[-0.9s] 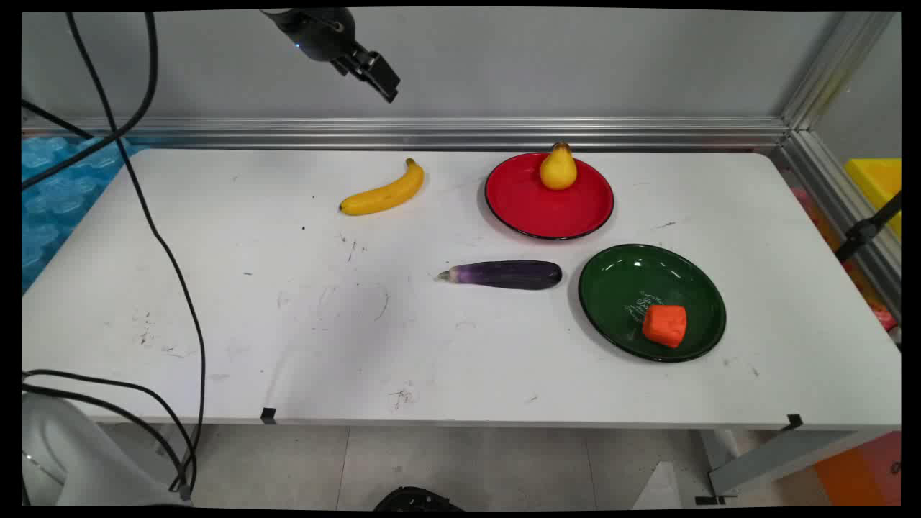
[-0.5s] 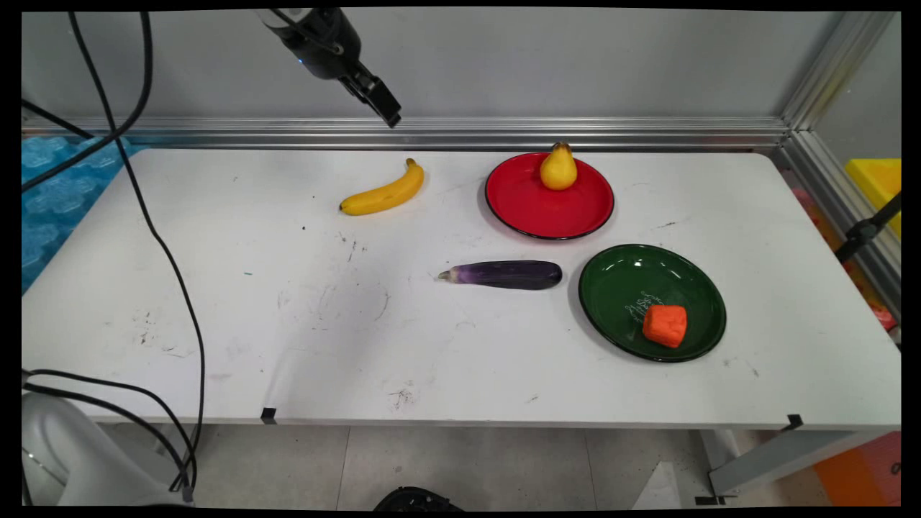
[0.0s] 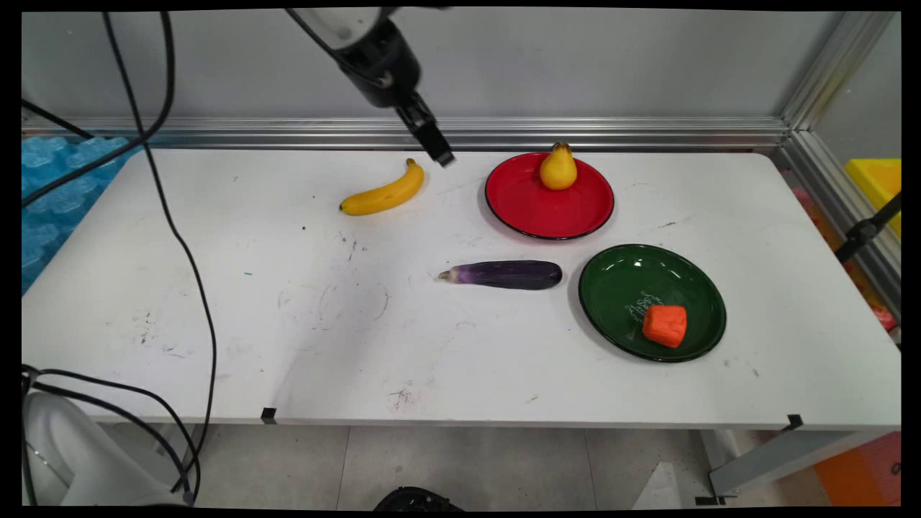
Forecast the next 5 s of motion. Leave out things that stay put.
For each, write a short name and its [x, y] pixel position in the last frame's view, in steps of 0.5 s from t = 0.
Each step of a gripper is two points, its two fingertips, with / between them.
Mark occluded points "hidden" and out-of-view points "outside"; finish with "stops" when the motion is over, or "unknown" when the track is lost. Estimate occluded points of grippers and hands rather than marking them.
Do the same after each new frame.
orange carrot piece: [665, 325] [665, 325] [665, 325] [665, 325] [665, 325] [667, 323] [650, 312] [604, 285] [550, 269] [505, 289] [509, 306]
black robot gripper: [448, 163]/[443, 147] [547, 225]/[539, 202] [608, 274]/[599, 248] [648, 314]/[640, 285] [652, 338]/[646, 305] [657, 338]/[654, 308] [642, 328]/[641, 299] [594, 301]/[595, 272] [540, 286]/[541, 256] [496, 308]/[499, 278] [501, 326]/[504, 295]

